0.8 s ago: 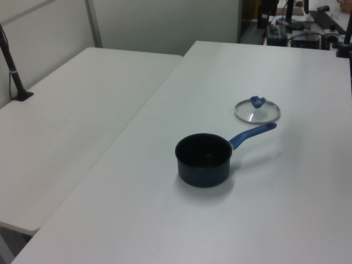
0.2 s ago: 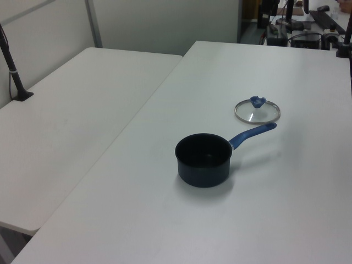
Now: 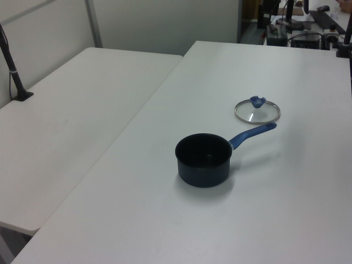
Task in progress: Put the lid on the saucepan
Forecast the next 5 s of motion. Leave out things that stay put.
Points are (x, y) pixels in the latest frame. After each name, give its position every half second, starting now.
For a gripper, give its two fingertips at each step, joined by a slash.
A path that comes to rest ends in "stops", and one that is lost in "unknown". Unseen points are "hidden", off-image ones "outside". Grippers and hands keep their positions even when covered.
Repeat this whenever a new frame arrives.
glass lid with blue knob: (257, 111) (257, 111) (257, 111) (257, 111) (256, 111) (254, 106) (239, 100) (216, 118) (205, 140) (204, 149) (203, 150)
gripper: (274, 15)/(267, 25) (282, 27)/(284, 38) (269, 66)/(266, 78) (262, 90)/(255, 102) (258, 102)/(251, 113) (254, 103)/(249, 110) (243, 87)/(238, 95) (216, 115)/(208, 123) (205, 130)/(196, 138) (206, 139)/(196, 149) (208, 131)/(191, 145)

